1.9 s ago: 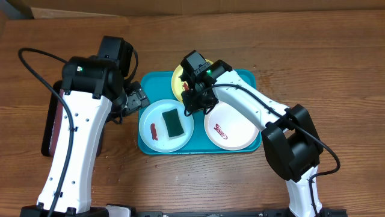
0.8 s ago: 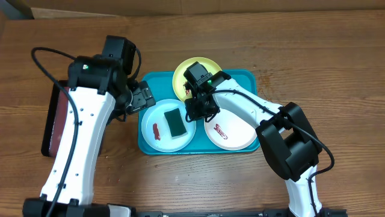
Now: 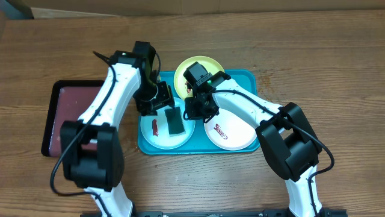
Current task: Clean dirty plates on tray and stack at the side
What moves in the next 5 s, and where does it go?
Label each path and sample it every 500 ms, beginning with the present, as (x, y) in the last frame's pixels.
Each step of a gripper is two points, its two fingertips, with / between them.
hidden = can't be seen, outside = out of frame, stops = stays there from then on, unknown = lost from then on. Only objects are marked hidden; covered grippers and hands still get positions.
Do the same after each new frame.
green sponge: (174, 121) (174, 121) (174, 121) (175, 121) (174, 124) (165, 127) (161, 127) (165, 123) (169, 119) (152, 127) (136, 116)
robot's left gripper: (159, 114)/(175, 107) (167, 119)/(184, 114) (165, 120)/(182, 115) (166, 124)/(183, 119) (173, 124)/(176, 123) (171, 124)/(171, 124) (146, 129)/(146, 129) (143, 117)/(143, 117) (166, 113)/(166, 113) (152, 124)/(152, 124) (127, 115)/(127, 115)

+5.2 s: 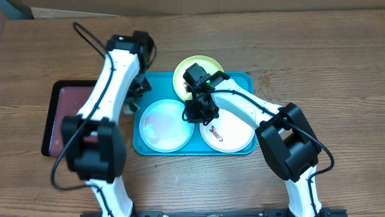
light blue plate: (167, 125) (170, 113) (185, 96) (170, 95) (169, 96) (198, 84) (235, 69) (264, 66) (281, 80) (291, 88) (291, 88)
green sponge: (131, 106) (94, 102) (82, 115) stops
robot's left gripper: (127, 101)/(127, 101) (88, 99)/(88, 98) (78, 114)/(78, 114) stops
robot's right gripper: (194, 121)/(194, 121) (198, 106)/(198, 106) (210, 90)/(210, 90) (194, 90)/(194, 90) (187, 90)/(187, 90) (187, 94)/(187, 94) (231, 72)/(231, 72) (311, 79)/(311, 79) (313, 93)/(318, 96) (256, 71)/(272, 76) (211, 74)/(231, 70)

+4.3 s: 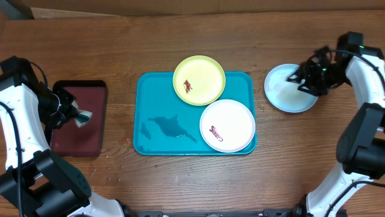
yellow plate: (199, 80) (199, 80) (199, 80) (196, 82) (179, 94) (168, 105) (164, 116) (162, 118) stops
green sponge: (81, 115) (82, 114) (82, 113) (85, 111) (99, 104) (118, 100) (146, 98) (162, 111) (159, 124) (142, 123) (157, 118)
robot's left gripper: (77, 114)/(77, 114) (77, 114)/(77, 114) (78, 113)/(78, 113) (78, 112)/(78, 112) (83, 108)/(83, 108) (118, 97)/(118, 97) (143, 98)/(144, 98) (161, 109)/(161, 109) (156, 123)/(156, 123) (136, 126)/(136, 126) (157, 104)/(157, 104)
robot's right gripper: (284, 79)/(295, 87) (214, 72)/(237, 67) (216, 76)/(234, 73) (217, 78)/(227, 77) (211, 87)/(211, 87) (194, 110)/(194, 110) (190, 120)/(190, 120) stops

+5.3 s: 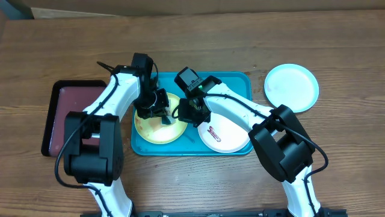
yellow plate: (161, 118) (161, 118) (163, 115) (170, 97) (187, 82) (181, 79) (176, 77) (224, 76) (273, 75) (298, 80) (292, 88)
green sponge: (167, 118) (146, 117) (126, 115) (115, 106) (109, 101) (105, 102) stops
robot's left gripper: (164, 114)/(164, 114) (140, 127)/(140, 127) (122, 106)/(122, 106) (104, 98)/(104, 98) (101, 97)/(101, 97) (94, 99)/(94, 99) (95, 99)/(95, 99) (96, 99)/(96, 99) (96, 99)/(96, 99) stops
robot's right gripper: (188, 121)/(188, 121) (188, 121)/(188, 121) (188, 121)/(188, 121) (190, 102)/(190, 102) (212, 76)/(212, 76) (207, 70)/(207, 70) (201, 74)/(201, 74) (236, 69)/(236, 69) (328, 77)/(328, 77) (315, 93)/(323, 100) (270, 92)/(281, 97)

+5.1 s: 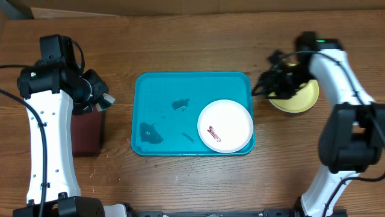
white plate: (226, 126) (226, 126) (226, 126) (214, 123) (202, 121) (179, 128) (172, 131) (171, 131) (171, 131) stops
green sponge: (104, 101) (106, 101) (106, 101) (100, 100) (93, 100) (77, 113) (87, 117) (88, 117) (83, 110) (88, 116) (83, 113)
robot's left gripper: (99, 97)/(99, 97) (102, 98)/(102, 98) (102, 98)/(102, 98) (102, 98)/(103, 98) (91, 94)/(92, 94) (70, 112)/(70, 112) (87, 116)/(87, 116) (87, 118)/(87, 118) (80, 108)/(80, 108) (87, 117)/(88, 116) (64, 100)/(64, 100)
robot's right gripper: (253, 95)/(265, 97) (234, 106)/(246, 100) (236, 110)/(247, 104) (235, 114)/(241, 111) (228, 117)/(228, 117) (203, 125)/(203, 125) (196, 126)/(196, 126) stops

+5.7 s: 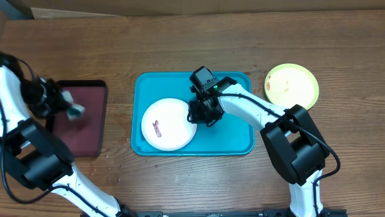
white plate: (169, 124) (172, 116) (175, 109) (175, 111) (174, 112) (173, 113) (173, 114) (173, 115) (174, 115) stops
green sponge: (72, 106) (100, 89) (130, 78) (166, 94) (173, 108) (167, 117) (159, 101) (158, 103) (159, 112) (150, 111) (136, 102)
robot's left gripper: (70, 106)/(70, 106) (86, 80)/(86, 80) (129, 78)/(129, 78) (166, 91)/(166, 91) (179, 110)/(180, 110) (166, 117)/(166, 116) (145, 108)/(145, 108) (177, 106)/(177, 106) (175, 112)/(175, 112) (146, 117)/(146, 117) (129, 91)/(129, 91)
robot's right gripper: (195, 120)/(195, 120) (195, 112)/(195, 112) (203, 113)/(204, 113) (202, 113)/(202, 113) (202, 114)/(202, 114) (201, 115)/(201, 115) (200, 116)/(200, 116) (200, 115)/(200, 115) (201, 115)/(201, 115) (196, 117)/(196, 117) (200, 117)/(200, 117)

